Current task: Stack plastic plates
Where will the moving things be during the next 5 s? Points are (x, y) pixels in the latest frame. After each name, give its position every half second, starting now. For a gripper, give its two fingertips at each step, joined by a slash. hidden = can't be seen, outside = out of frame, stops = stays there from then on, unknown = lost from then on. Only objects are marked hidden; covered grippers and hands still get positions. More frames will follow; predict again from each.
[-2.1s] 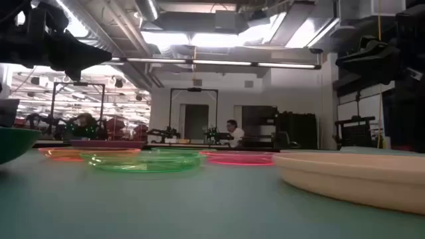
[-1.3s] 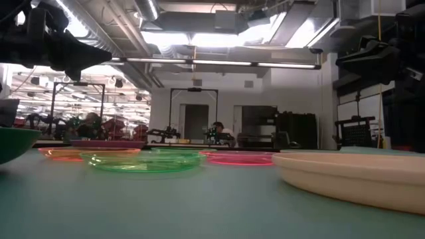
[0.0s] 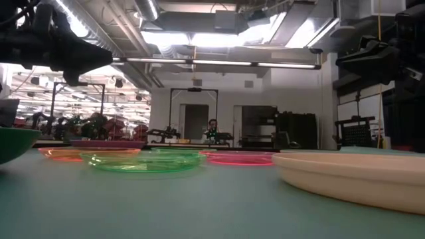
dark green plate: (15, 143) (15, 143) (15, 143) (15, 143) (15, 143) (15, 143) (15, 143) (17, 143) (16, 142) (27, 116) (80, 43)
robot's left gripper: (113, 59)/(111, 54) (112, 51)/(113, 38) (115, 52)/(112, 41) (50, 97)/(39, 83) (23, 118)/(4, 107) (3, 138)/outside outside outside outside (1, 118)/outside (107, 70)/(107, 69)

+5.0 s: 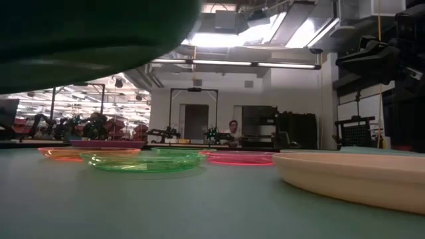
dark green plate: (83, 39) (189, 32) (222, 68) (223, 75) (224, 71) (225, 69) (226, 68) (226, 68) (227, 69) (229, 71) (231, 73)
robot's left gripper: (112, 69)/(112, 69) (177, 59)/(177, 59) (181, 75)/(182, 74) (184, 70)/(184, 70) (184, 66)/(185, 66) (185, 65)/(186, 64) (185, 65)/(186, 64) (185, 65)/(186, 64) (185, 65)/(186, 64) (186, 64)/(187, 64) (187, 62)/(191, 60)
robot's right gripper: (341, 66)/(337, 64) (340, 61)/(337, 59) (335, 37)/(334, 38) (330, 33)/(331, 41) (305, 34)/(310, 38) (268, 34)/(279, 36) (256, 51)/(267, 52) (256, 53)/(263, 54) (258, 53)/(261, 53) stops

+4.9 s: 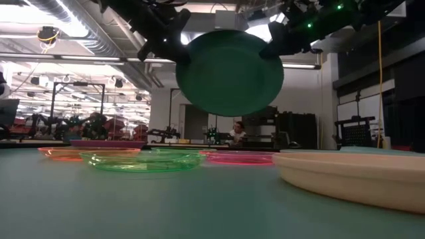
dark green plate: (230, 73) (246, 76) (299, 84) (353, 90) (365, 109) (367, 123) (360, 129) (361, 129) (359, 136) (355, 139) (360, 145)
robot's right gripper: (260, 54)/(260, 54) (270, 52)/(270, 52) (300, 54)/(300, 54) (328, 74)/(328, 74) (334, 99)/(334, 99) (330, 115)/(330, 115) (325, 121)/(325, 121) (326, 122)/(326, 122) stops

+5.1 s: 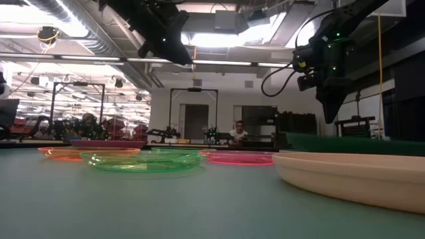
opaque magenta plate: (108, 144) (108, 144) (108, 144) (108, 144) (108, 144) (108, 143) (115, 139) (139, 132) (163, 125) (183, 115) (202, 105)
robot's left gripper: (186, 63)/(190, 61) (173, 85)/(177, 84) (160, 124)/(165, 124) (139, 135)/(143, 136) (137, 137)/(142, 138) (136, 141)/(140, 142) (134, 151)/(137, 152) (136, 149)/(136, 149) (174, 126)/(174, 126) (208, 99)/(208, 99) (213, 95)/(213, 95)
robot's right gripper: (329, 123)/(328, 123) (329, 123)/(328, 123) (329, 122)/(328, 123) (329, 123)/(328, 123) (329, 123)/(328, 123) (329, 123)/(328, 123) (329, 123)/(328, 123) (328, 122)/(326, 123) (289, 112)/(290, 113) (275, 103)/(276, 104) (259, 86)/(260, 91)

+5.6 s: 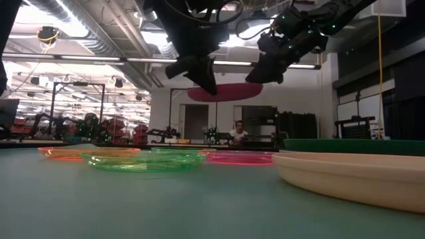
opaque magenta plate: (225, 92) (225, 92) (227, 91) (228, 91) (230, 89) (232, 88) (232, 86) (233, 83) (236, 84) (244, 90) (268, 96)
robot's left gripper: (216, 93)/(216, 93) (216, 92)/(216, 93) (216, 92)/(216, 93) (219, 90)/(219, 90) (223, 88)/(223, 88) (224, 87)/(224, 87) (225, 86)/(224, 87) (225, 85)/(223, 89) (234, 77)/(232, 81) stops
robot's right gripper: (246, 79)/(248, 83) (244, 76)/(246, 80) (250, 86)/(253, 89) (252, 88)/(255, 92) (253, 87)/(256, 93) (255, 90)/(257, 93) (256, 92)/(257, 93) (256, 93)/(256, 93) (257, 93)/(257, 93) (262, 97)/(262, 97) (277, 94)/(277, 94)

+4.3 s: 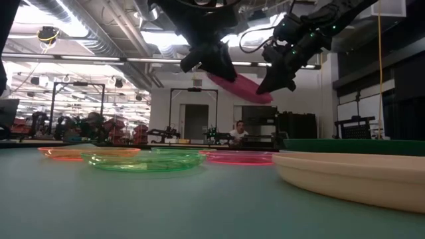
opaque magenta plate: (239, 86) (250, 98) (294, 99) (339, 115) (348, 124) (352, 130) (357, 133) (357, 133) (356, 136) (355, 141) hidden
robot's right gripper: (259, 94)/(259, 94) (267, 96)/(267, 96) (306, 99)/(306, 99) (330, 107)/(330, 107) (336, 119)/(336, 119) (341, 129)/(341, 129) (343, 133)/(343, 133) (343, 133)/(343, 133) (343, 133)/(343, 134) (343, 132)/(343, 134) (336, 133)/(336, 134)

